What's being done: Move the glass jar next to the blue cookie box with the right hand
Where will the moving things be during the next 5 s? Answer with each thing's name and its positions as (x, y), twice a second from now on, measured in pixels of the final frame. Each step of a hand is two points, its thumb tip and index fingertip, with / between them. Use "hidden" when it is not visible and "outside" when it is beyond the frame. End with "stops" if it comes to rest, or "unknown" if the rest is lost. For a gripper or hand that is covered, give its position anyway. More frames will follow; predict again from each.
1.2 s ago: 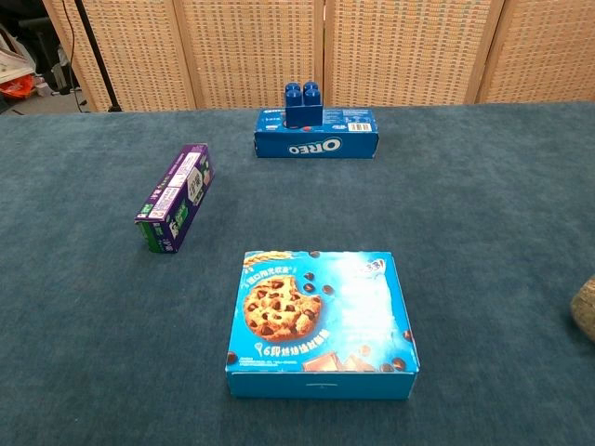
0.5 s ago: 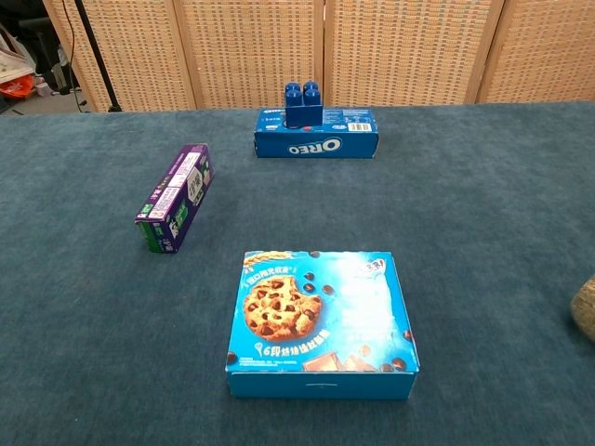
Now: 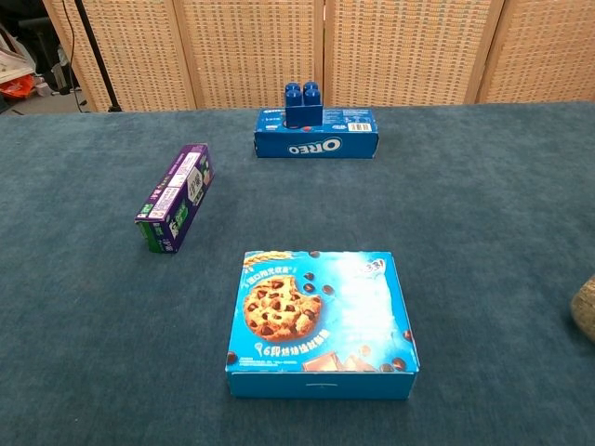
glass jar with black lid: (593, 301) (593, 301) (593, 296) (593, 276) (593, 248) (593, 219) (593, 208) (593, 207) (593, 207) (593, 207) (582, 207)
right robot hand: outside outside (593, 209)/(571, 199) (593, 192)/(552, 184) (593, 166)/(530, 161) (593, 150)/(548, 146) (593, 122)/(562, 118) outside outside outside outside

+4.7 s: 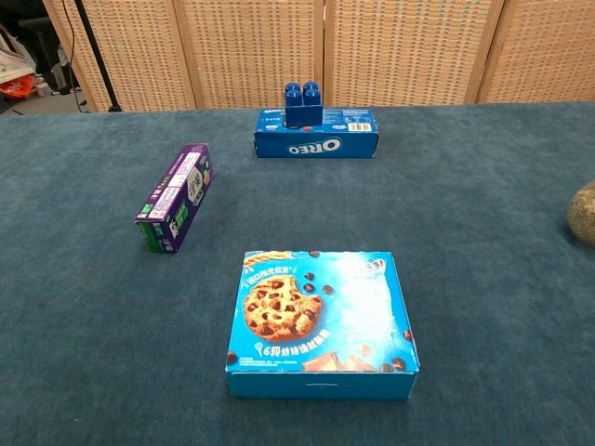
glass jar with black lid: (593, 207) (574, 207) (515, 210) (461, 213) (410, 217) (367, 214) (354, 210) (347, 209) (324, 213) (312, 214) (312, 214)
right robot hand: outside outside (580, 159)/(509, 156) (546, 161)/(477, 159) (482, 164)/(424, 164) (417, 150)/(371, 153) (389, 144)/(353, 149) (384, 143)/(350, 150) (367, 151)/(334, 158) (373, 130)/(338, 138) (441, 87)/(412, 63)

